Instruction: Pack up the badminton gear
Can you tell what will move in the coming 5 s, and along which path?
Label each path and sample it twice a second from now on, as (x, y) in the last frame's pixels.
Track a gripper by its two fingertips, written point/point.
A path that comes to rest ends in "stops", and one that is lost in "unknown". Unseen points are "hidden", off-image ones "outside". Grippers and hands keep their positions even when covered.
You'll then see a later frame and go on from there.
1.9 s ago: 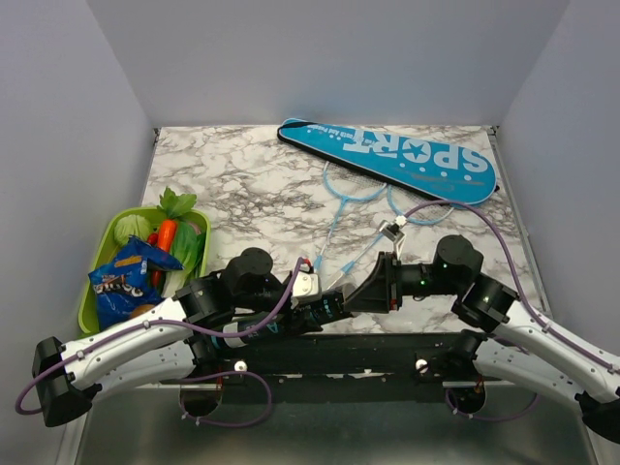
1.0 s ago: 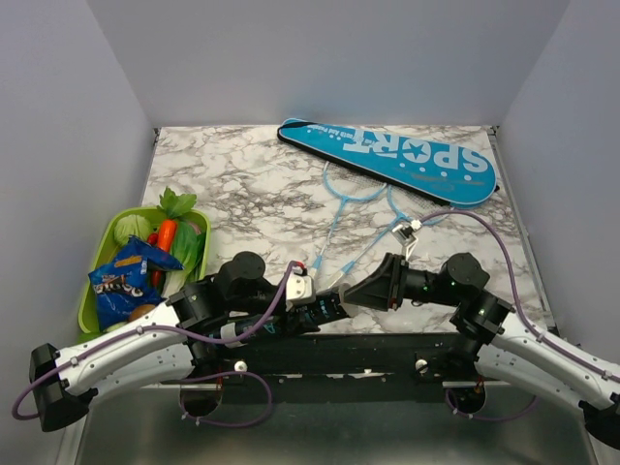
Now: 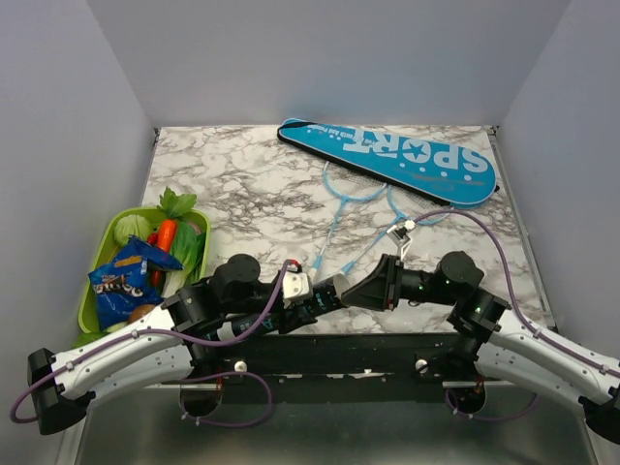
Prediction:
black shuttlecock tube: (283, 312) (286, 300) (285, 203) (274, 132) (249, 146) (224, 160) (209, 161) (206, 154) stops
robot's left gripper: (315, 291)/(319, 319) (315, 271)/(324, 298) (310, 163)/(328, 184) (291, 87)/(308, 106) (260, 119)/(275, 134) (238, 128)/(254, 145) (236, 119)/(258, 138) (322, 122)/(335, 150) (337, 148)/(345, 175) (344, 150)/(350, 175) (345, 156)/(349, 174)
robot's right gripper: (340, 300)/(341, 298) (360, 267)/(369, 266) (396, 276)/(406, 277) (390, 279)/(401, 281) (363, 282)/(376, 284) (357, 284)/(372, 286) (362, 287)/(376, 290) (371, 282)/(388, 283) (397, 287)/(410, 286) (388, 291)/(401, 292) (387, 292)/(395, 293)

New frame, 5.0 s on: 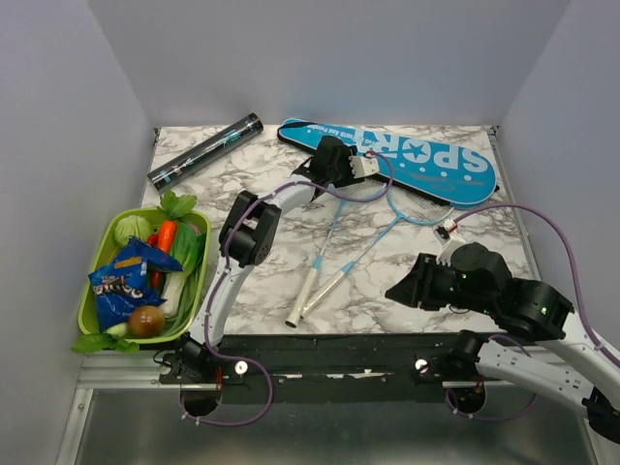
robot's left gripper: (345, 157)/(349, 174) (346, 164)/(346, 165) (343, 157)/(343, 157) (332, 134)/(336, 141) (323, 134)/(343, 147) (331, 212)/(355, 234) (318, 229)/(340, 254) (317, 232)/(338, 256) (317, 232)/(339, 257) stops
robot's right gripper: (387, 292)/(395, 293) (384, 294)/(391, 295) (382, 296)/(388, 296) (383, 261)/(405, 268) (440, 217)/(455, 238) (470, 212)/(477, 238) (466, 193)/(470, 216) (466, 196)/(466, 196) (466, 193)/(467, 198) (467, 186)/(469, 198) (465, 186)/(468, 196)

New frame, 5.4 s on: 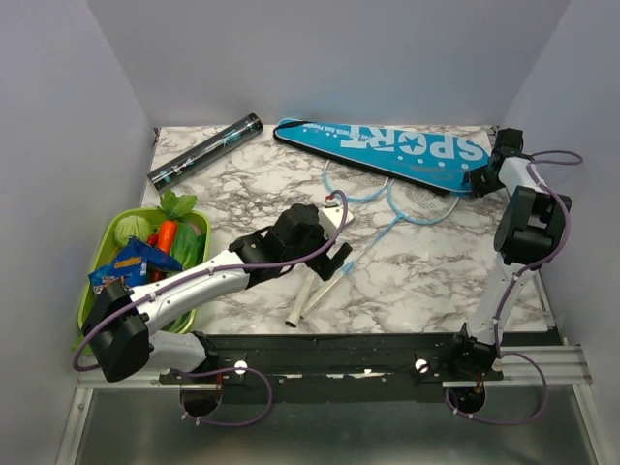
blue SPORT racket bag: (394, 155) (390, 153) (386, 150) (390, 160) (381, 194) (379, 202) stops
robot's left gripper: (322, 237)/(343, 263) (323, 239)/(344, 264) (323, 238)/(344, 263) (314, 229)/(337, 255) (302, 225)/(326, 252) (303, 220)/(326, 248) (302, 231)/(326, 258) (302, 235)/(327, 260) (296, 235)/(322, 259) (293, 234)/(321, 257) (301, 243)/(327, 268)
robot's right gripper: (463, 186)/(466, 194) (461, 190)/(461, 190) (470, 175)/(470, 175) (462, 182)/(462, 182) (444, 211)/(444, 211) (425, 246)/(432, 251) (410, 265)/(417, 279) (387, 254)/(393, 270) (382, 245)/(384, 265) (387, 243)/(388, 263) (386, 239)/(387, 257)

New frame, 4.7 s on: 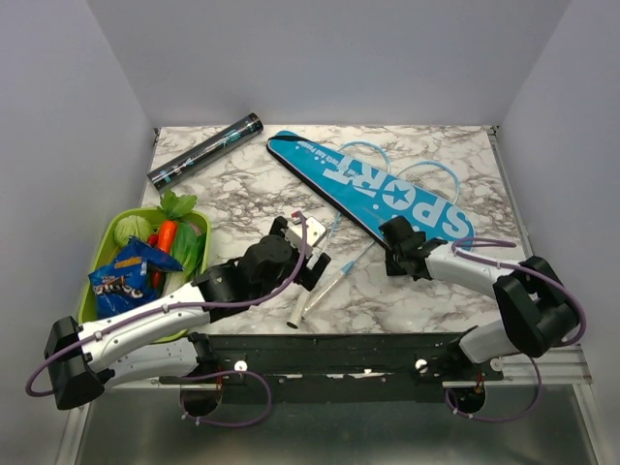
blue SPORT racket bag: (379, 202) (377, 203) (374, 200) (367, 199) (352, 214) (362, 223) (363, 225) (362, 224) (362, 223) (359, 221) (356, 219)
robot's left gripper: (298, 238)/(325, 262) (302, 245)/(329, 271) (301, 245)/(327, 271) (297, 243)/(323, 270) (294, 241)/(318, 269) (300, 252)/(315, 283) (302, 259)/(321, 289) (298, 268)/(318, 296) (292, 266)/(312, 293) (295, 266)/(300, 272) (290, 258)/(300, 273)
robot's right gripper: (388, 241)/(389, 261) (386, 244)/(387, 254) (390, 248)/(390, 248) (415, 219)/(415, 219) (407, 207)/(407, 207) (420, 204)/(420, 204) (418, 202)/(418, 202) stops

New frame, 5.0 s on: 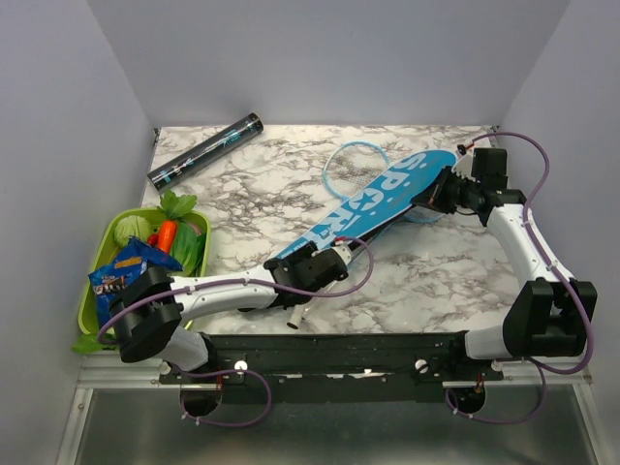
blue SPORT racket bag: (356, 219) (342, 217) (313, 205) (288, 194) (291, 195) (292, 196) (294, 197) (305, 200) (314, 203) stops
blue badminton racket: (334, 222) (334, 222) (334, 222) (334, 222) (334, 222) (337, 223) (359, 230) (379, 241) (385, 261) (361, 271) (329, 238)
robot's left gripper: (290, 259)/(299, 271) (285, 252)/(285, 252) (262, 228)/(262, 228) (257, 217)/(257, 217) (264, 223)/(264, 223) (266, 223)/(266, 223) (269, 224)/(269, 224) (291, 241)/(291, 241) (301, 237)/(301, 237) (302, 236)/(302, 236) (302, 251)/(302, 251)
robot's right gripper: (414, 201)/(414, 201) (406, 195)/(410, 197) (406, 186)/(418, 192) (364, 215)/(376, 219) (335, 223)/(348, 230) (327, 228)/(335, 232) (353, 239)/(353, 239) (382, 243)/(382, 243) (385, 282)/(385, 282) (365, 295)/(365, 295) (327, 250)/(327, 250)

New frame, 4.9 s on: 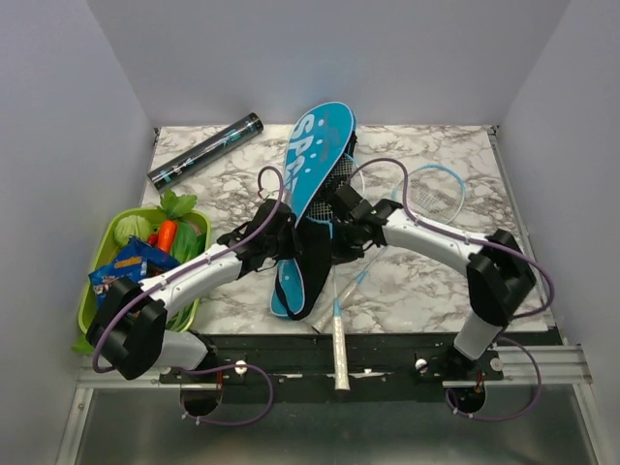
blue SPORT racket bag: (313, 203) (309, 208) (306, 211) (307, 212) (307, 213) (307, 213) (307, 213) (313, 214) (326, 215) stops
blue badminton racket: (333, 250) (319, 205) (317, 208) (317, 209) (317, 210) (316, 210) (313, 211) (314, 212) (324, 213) stops
robot's left gripper: (301, 247)/(301, 247) (304, 257)/(304, 257) (306, 263)/(306, 263) (306, 264)/(306, 264) (307, 264)/(307, 264) (307, 264)/(307, 264) (311, 263)/(311, 263) (317, 264)/(317, 264) (322, 264)/(322, 264) stops
robot's right gripper: (333, 262)/(333, 262) (316, 207)/(316, 207) (320, 215)/(332, 218) (333, 262)/(347, 263) (328, 286)/(341, 287) (325, 291)/(333, 291) (318, 286)/(322, 287) (308, 292)/(312, 293) (319, 285)/(327, 287) (367, 261)/(380, 267) (374, 249)/(386, 255)

